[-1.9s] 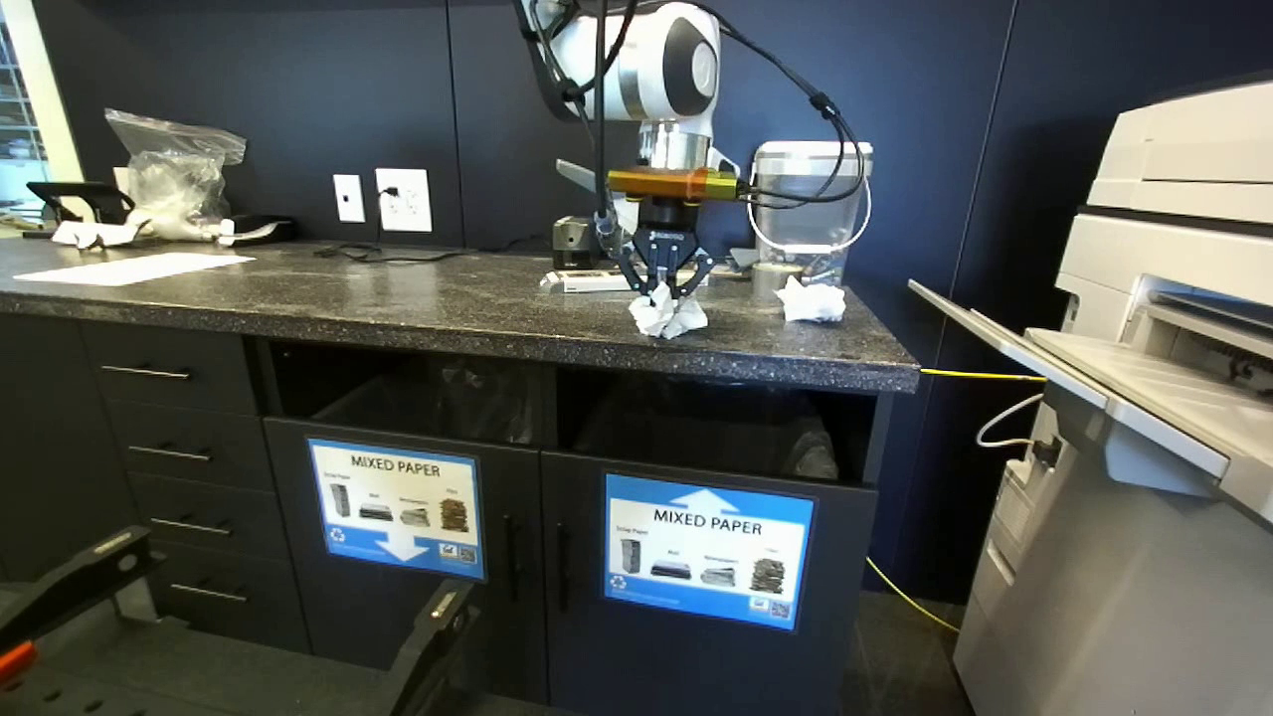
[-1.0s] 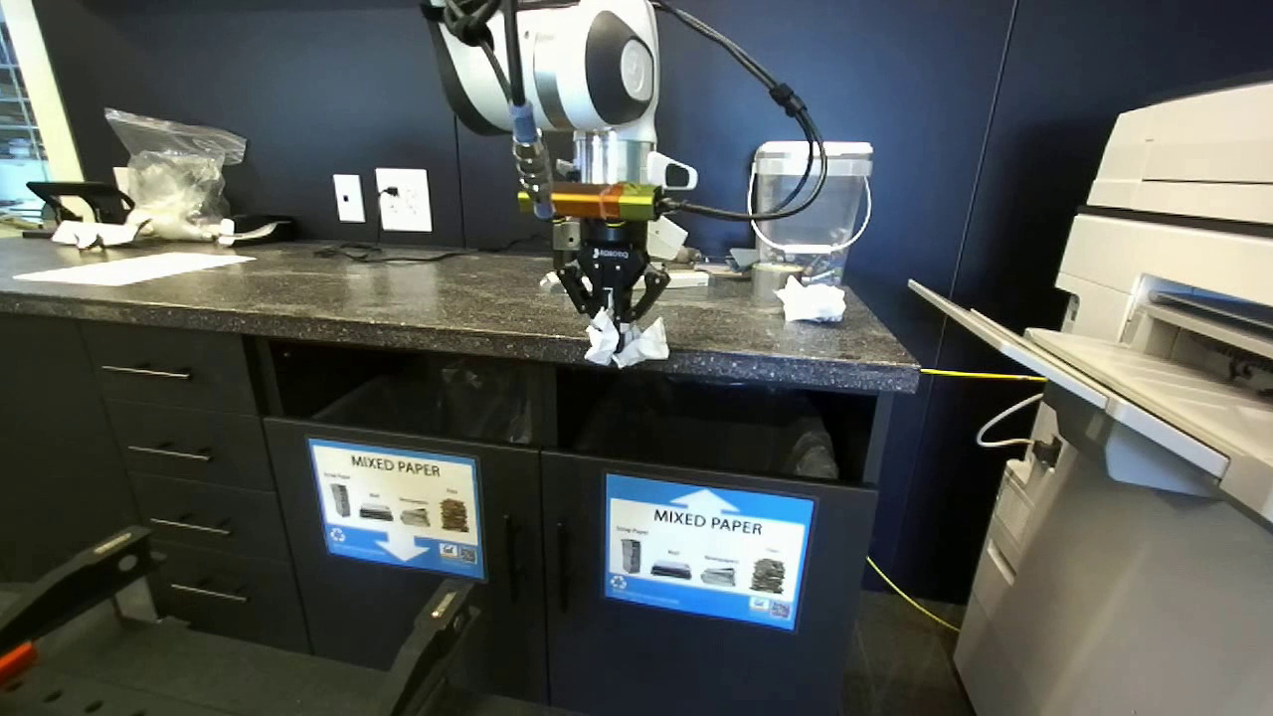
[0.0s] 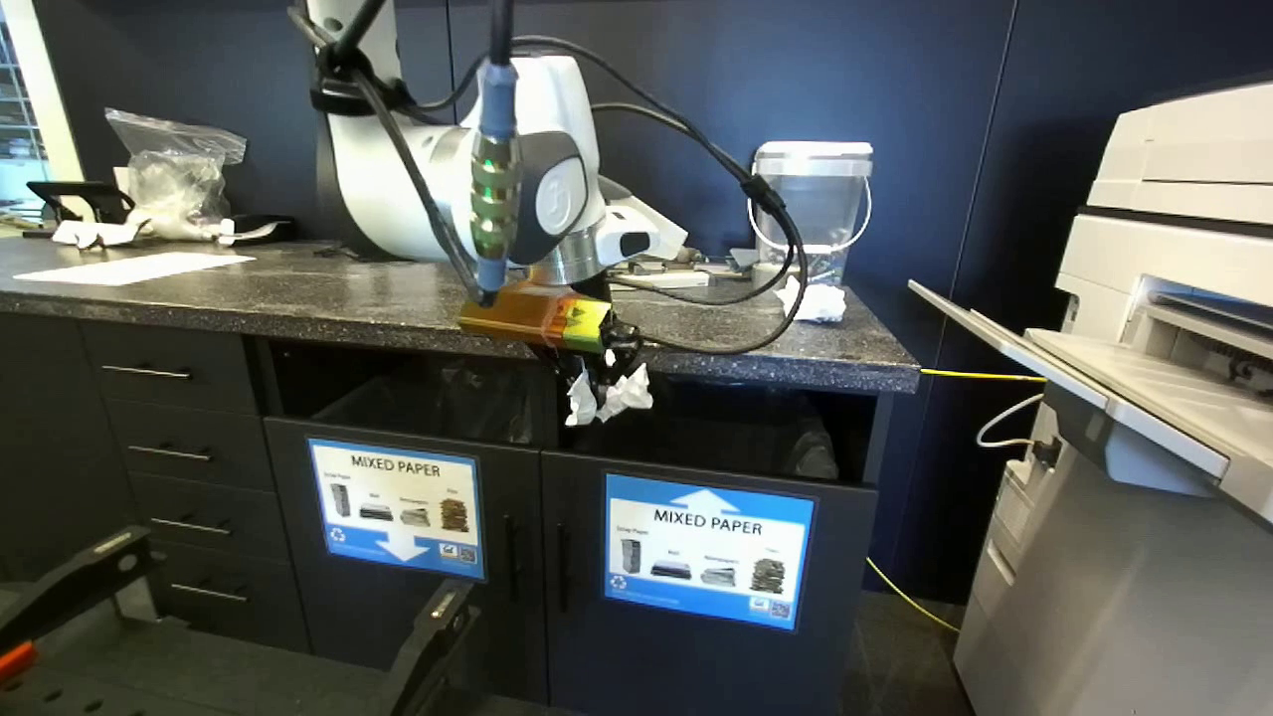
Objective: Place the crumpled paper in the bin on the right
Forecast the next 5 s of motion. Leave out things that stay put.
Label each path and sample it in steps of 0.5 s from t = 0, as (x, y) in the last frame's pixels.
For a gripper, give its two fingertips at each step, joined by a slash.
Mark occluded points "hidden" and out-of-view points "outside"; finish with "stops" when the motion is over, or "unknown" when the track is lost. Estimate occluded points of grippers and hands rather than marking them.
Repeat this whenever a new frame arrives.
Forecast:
crumpled white paper: (609, 394) (625, 406) (643, 415) (658, 418) (664, 418) (668, 420) hidden hidden hidden hidden hidden
gripper: (599, 402)/(588, 400) (599, 430)/(588, 428) (621, 431)/(611, 429) (637, 441)/(627, 440) (649, 432)/(640, 431) (649, 436)/(639, 435) (653, 435)/(635, 433) (667, 433)/(617, 432) (676, 426)/(618, 428) (689, 400)/(624, 403) (722, 317)/(651, 323)

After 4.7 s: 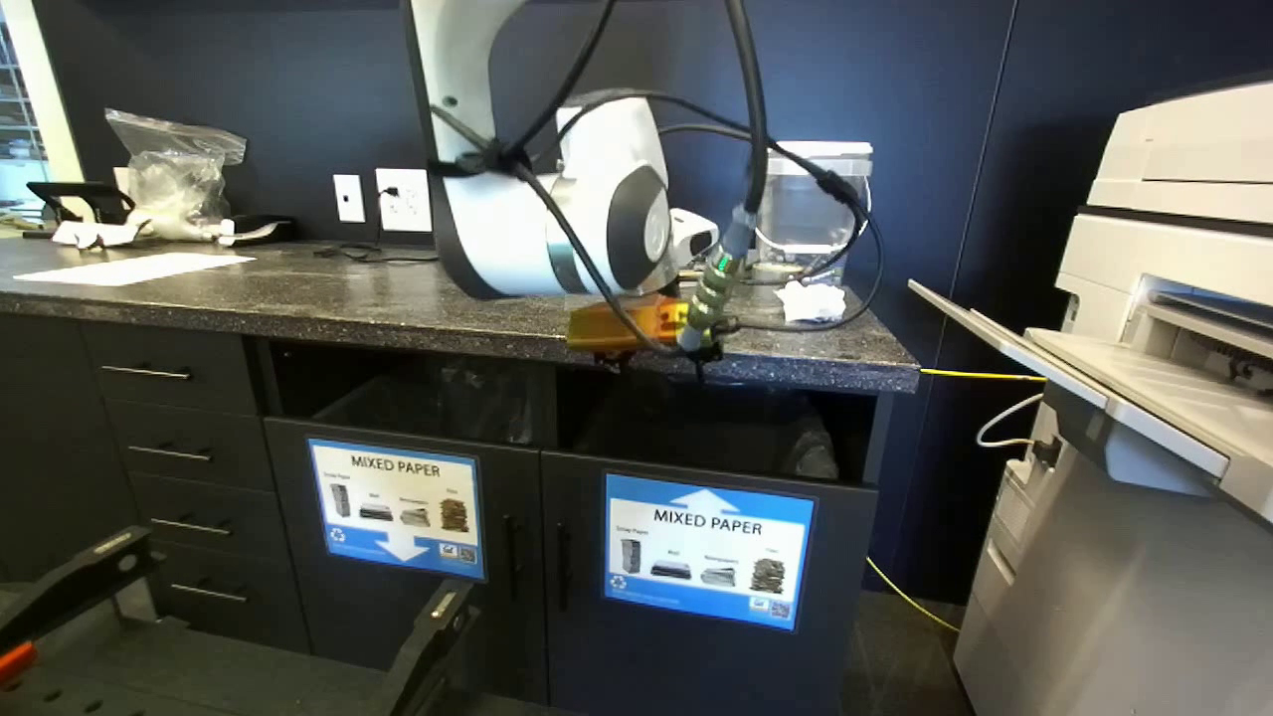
gripper: (698, 380)/(631, 383) (735, 289)/(662, 295) (797, 267)/(725, 270) (817, 284)/(757, 277) (825, 287)/(783, 272) (819, 297)/(799, 278) (823, 305)/(816, 283) (824, 320)/(821, 295) (826, 328)/(823, 305) (825, 319)/(823, 310) (802, 313)/(798, 309)

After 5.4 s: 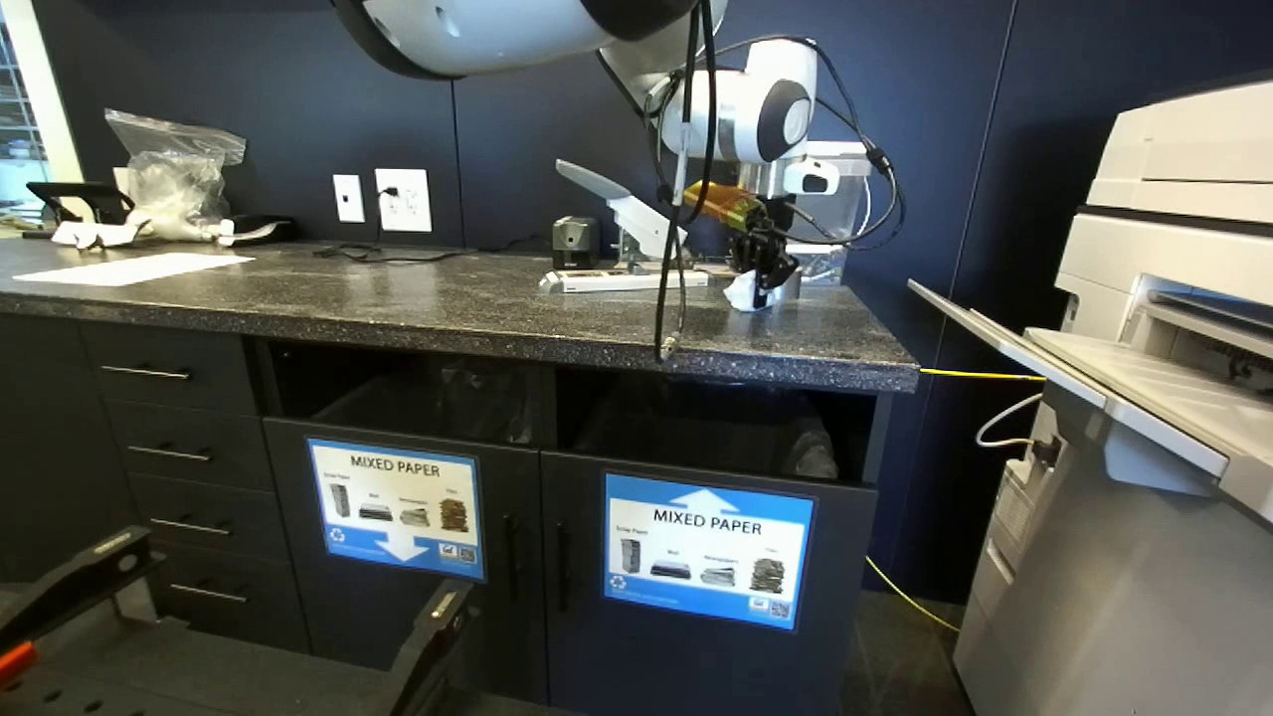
crumpled white paper: (754, 292) (712, 293) (670, 294) (657, 303) (641, 314) (619, 327) (559, 398) (559, 413) hidden hidden (666, 410)
gripper: (763, 307)/(757, 303) (722, 304)/(714, 301) (689, 307)/(680, 305) (678, 316)/(668, 316) (659, 329)/(648, 329) (640, 338)/(628, 339) (584, 405)/(571, 405) (580, 415)/(568, 414) (608, 444)/(597, 442) (646, 431)/(635, 429) (659, 436)/(649, 435)

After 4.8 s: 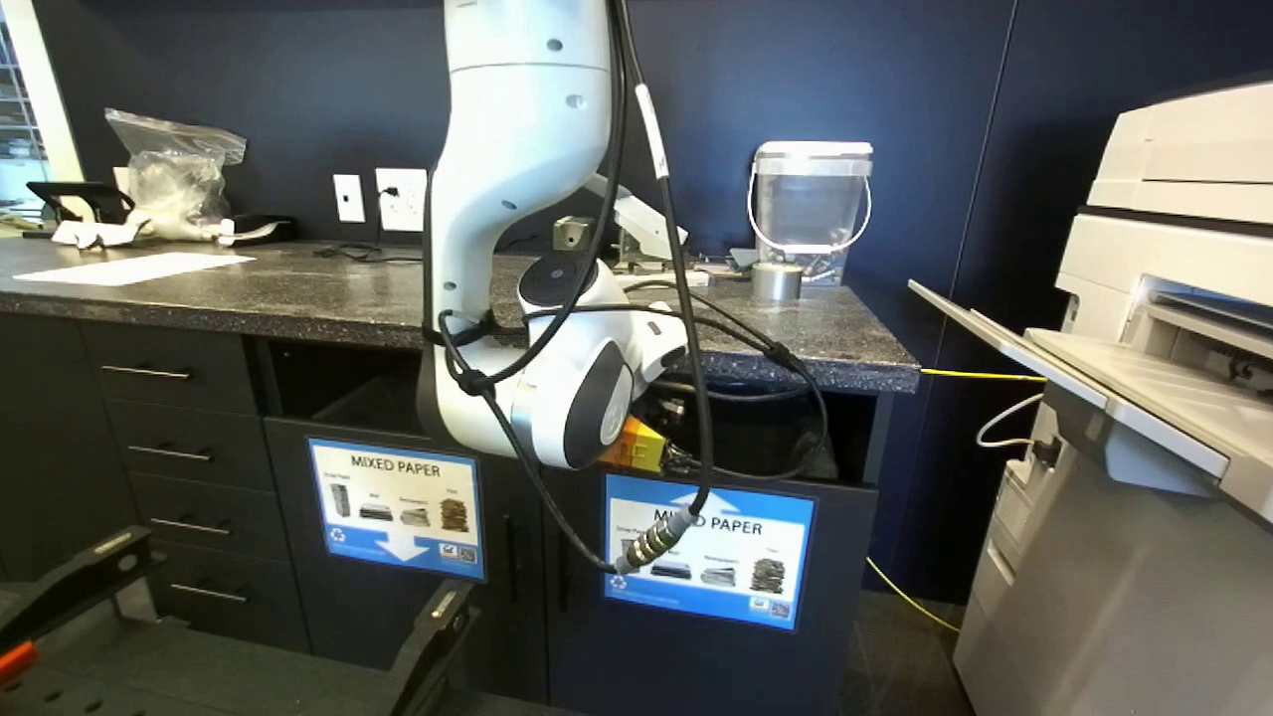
gripper: (654, 430)/(644, 428) (666, 444)/(656, 442) (673, 436)/(664, 434) (683, 445)/(644, 437) (689, 437)/(634, 426) (686, 431)/(628, 421) (671, 401)/(604, 397) (656, 326)/(578, 325) (632, 210)/(540, 206) (605, 52)/(486, 43) (563, 34)/(435, 16)

